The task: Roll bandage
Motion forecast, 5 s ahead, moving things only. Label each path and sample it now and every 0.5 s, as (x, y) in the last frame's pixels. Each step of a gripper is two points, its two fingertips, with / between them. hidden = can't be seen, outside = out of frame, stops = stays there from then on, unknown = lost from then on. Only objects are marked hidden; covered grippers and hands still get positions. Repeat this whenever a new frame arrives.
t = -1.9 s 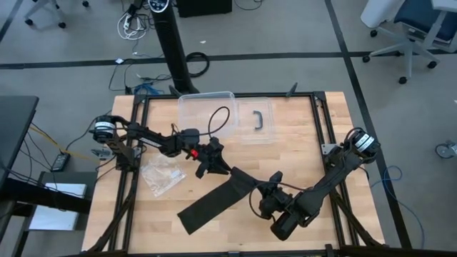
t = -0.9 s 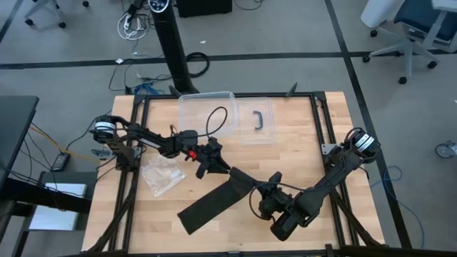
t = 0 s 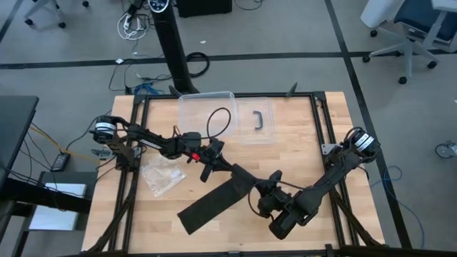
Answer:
black bandage: (217, 200) (222, 198) (233, 190) (242, 173) (247, 163) stops
robot's left gripper: (233, 170)/(233, 170) (234, 167)/(234, 167) (226, 156)/(226, 156) (228, 143)/(228, 143) (229, 138)/(229, 138) stops
robot's right gripper: (253, 180)/(253, 178) (259, 177)/(261, 172) (264, 183)/(265, 177) (257, 186)/(259, 179) (260, 193)/(262, 185) (258, 197)/(257, 189) (259, 188)/(255, 184) (251, 191)/(247, 189) (247, 200)/(244, 196) (246, 198)/(246, 198) (245, 201)/(245, 200)

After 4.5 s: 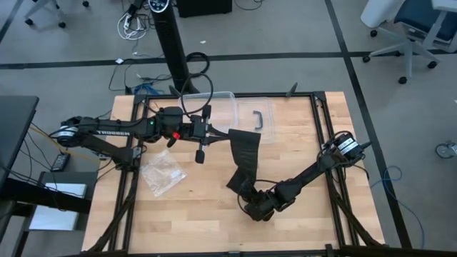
black bandage: (245, 161) (245, 162) (244, 161) (243, 162) (241, 162) (240, 158) (253, 146) (261, 131) (266, 129) (266, 121) (262, 125)
robot's left gripper: (230, 137)/(230, 137) (230, 137)/(230, 137) (230, 137)/(230, 137) (230, 137)/(230, 137) (230, 138)/(230, 138) (232, 142)/(232, 142) (236, 154)/(236, 154) (238, 162)/(238, 162) (237, 177)/(237, 177) (237, 165)/(237, 165) (236, 155)/(236, 155)
robot's right gripper: (246, 198)/(246, 198) (245, 201)/(245, 200) (246, 198)/(244, 194) (245, 197)/(245, 197) (240, 194)/(240, 194) (250, 167)/(250, 167) (275, 124)/(275, 124) (282, 98)/(282, 98) (292, 71)/(292, 71) (290, 72)/(290, 72) (282, 91)/(282, 91)

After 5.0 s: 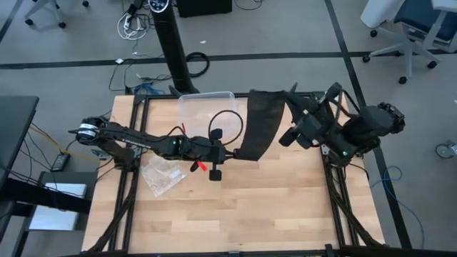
black bandage: (262, 125) (258, 126) (259, 125) (252, 129) (243, 136) (236, 158) (247, 147) (248, 148) (244, 154) (241, 162) (240, 180)
robot's left gripper: (236, 155)/(236, 155) (227, 154)/(227, 154) (222, 166)/(222, 166) (219, 176)/(219, 176) (221, 156)/(221, 156) (220, 150)/(220, 150) (220, 162)/(220, 162) (217, 177)/(217, 177) (213, 196)/(213, 196) (213, 202)/(213, 202) (213, 201)/(213, 201)
robot's right gripper: (282, 91)/(282, 91) (287, 89)/(287, 89) (289, 73)/(289, 73) (290, 54)/(290, 54) (266, 104)/(266, 104) (254, 167)/(254, 167) (269, 126)/(269, 126) (277, 77)/(277, 77) (269, 75)/(269, 75) (263, 101)/(263, 101) (261, 124)/(261, 121)

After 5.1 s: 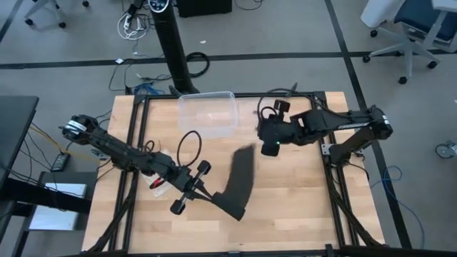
black bandage: (239, 183) (230, 204) (234, 202) (238, 196) (240, 191) (241, 187) (241, 185) (242, 188) (241, 185) (240, 183) (242, 173)
robot's left gripper: (213, 201)/(213, 201) (215, 199)/(215, 199) (217, 195)/(217, 195) (223, 185)/(223, 185) (225, 183)/(225, 183) (225, 182)/(225, 182) (225, 181)/(225, 181) (229, 172)/(229, 172) (230, 164)/(230, 164) (227, 164)/(227, 164) (226, 167)/(226, 167)
robot's right gripper: (261, 126)/(262, 122) (268, 151)/(270, 142) (259, 184)/(261, 174) (252, 198)/(252, 189) (254, 202)/(254, 192) (254, 199)/(254, 190) (253, 196)/(253, 191) (249, 204)/(249, 203) (245, 212)/(245, 212) (252, 196)/(252, 196) (258, 166)/(258, 166)

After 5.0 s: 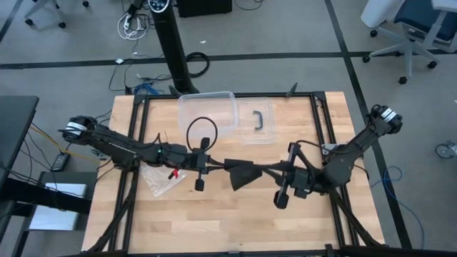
black bandage: (242, 173) (245, 161) (244, 163) (241, 185) (238, 202) (236, 204) (238, 199) (240, 195) (241, 192) stops
robot's left gripper: (226, 167)/(226, 167) (228, 182)/(228, 182) (226, 194)/(226, 194) (226, 198)/(226, 198) (223, 205)/(223, 205) (223, 207)/(223, 207) (223, 204)/(223, 204) (226, 199)/(226, 199) (227, 194)/(227, 194) (227, 191)/(227, 191) (222, 196)/(222, 196)
robot's right gripper: (258, 166)/(258, 166) (254, 134)/(254, 134) (251, 125)/(251, 125) (250, 129)/(252, 125) (250, 127)/(255, 118) (256, 153)/(259, 140) (259, 192)/(260, 179) (246, 198)/(246, 185) (245, 192)/(245, 192) (248, 193)/(248, 193) (258, 183)/(258, 183)

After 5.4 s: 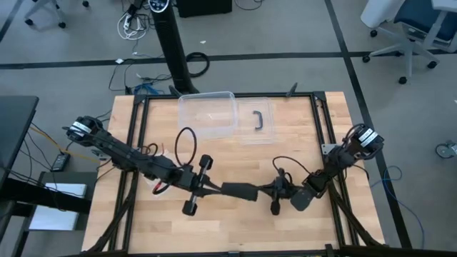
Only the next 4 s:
black bandage: (240, 191) (243, 186) (246, 180) (250, 176) (253, 175) (251, 175) (251, 177) (250, 179) (250, 181)
robot's left gripper: (224, 192)/(224, 192) (230, 165)/(230, 165) (229, 162)/(229, 162) (234, 175)/(234, 175) (234, 198)/(234, 198) (234, 207)/(234, 207) stops
robot's right gripper: (258, 188)/(258, 188) (253, 210)/(253, 210) (256, 205)/(256, 205) (261, 182)/(261, 182) (261, 144)/(261, 144) (253, 139)/(253, 139) (253, 145)/(255, 141) (252, 146)/(256, 139) (257, 149)/(262, 139)

